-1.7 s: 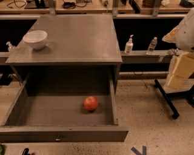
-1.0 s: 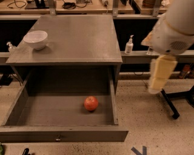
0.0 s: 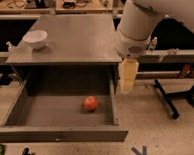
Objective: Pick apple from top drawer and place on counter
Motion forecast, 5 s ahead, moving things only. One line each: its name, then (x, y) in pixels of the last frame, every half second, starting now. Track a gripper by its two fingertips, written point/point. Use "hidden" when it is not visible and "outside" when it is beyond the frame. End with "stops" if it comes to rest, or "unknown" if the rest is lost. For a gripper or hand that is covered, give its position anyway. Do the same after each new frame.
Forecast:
red apple: (91, 104) (91, 104) (91, 104) (91, 104) (91, 104) (91, 104) (91, 104) (91, 104) (90, 104) (90, 99) (91, 91)
robot gripper: (126, 92)/(123, 87) (114, 95)/(112, 88) (105, 99)/(104, 91) (98, 104)/(98, 93) (91, 110)/(92, 97) (87, 115)/(88, 101) (87, 117)/(89, 102) (88, 116)/(90, 103) (88, 111)/(90, 101) (88, 106)/(89, 96) (89, 97)/(88, 88)

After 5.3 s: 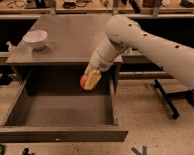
red apple: (89, 82) (90, 80) (92, 79) (93, 76) (94, 74) (97, 68) (102, 54) (100, 49) (100, 44) (100, 41) (98, 42)
robot gripper: (87, 89)/(85, 79) (88, 88)/(87, 78) (89, 87)/(88, 77) (90, 85)/(90, 74) (92, 82)/(91, 72) (95, 75)/(93, 66) (100, 61)/(98, 51) (97, 54)/(96, 46) (95, 48)/(96, 41) (93, 45)/(95, 38) (92, 46)/(94, 40)

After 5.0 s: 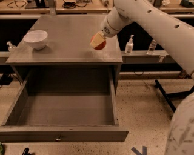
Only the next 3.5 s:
red apple: (98, 42) (95, 46) (95, 48) (94, 48) (94, 47) stops
robot gripper: (92, 46)/(94, 40) (89, 50)/(91, 43) (88, 51)/(90, 45) (87, 52)/(89, 45) (86, 53)/(89, 43) (85, 55)/(89, 42) (85, 56)/(90, 41) (90, 55)/(94, 40)

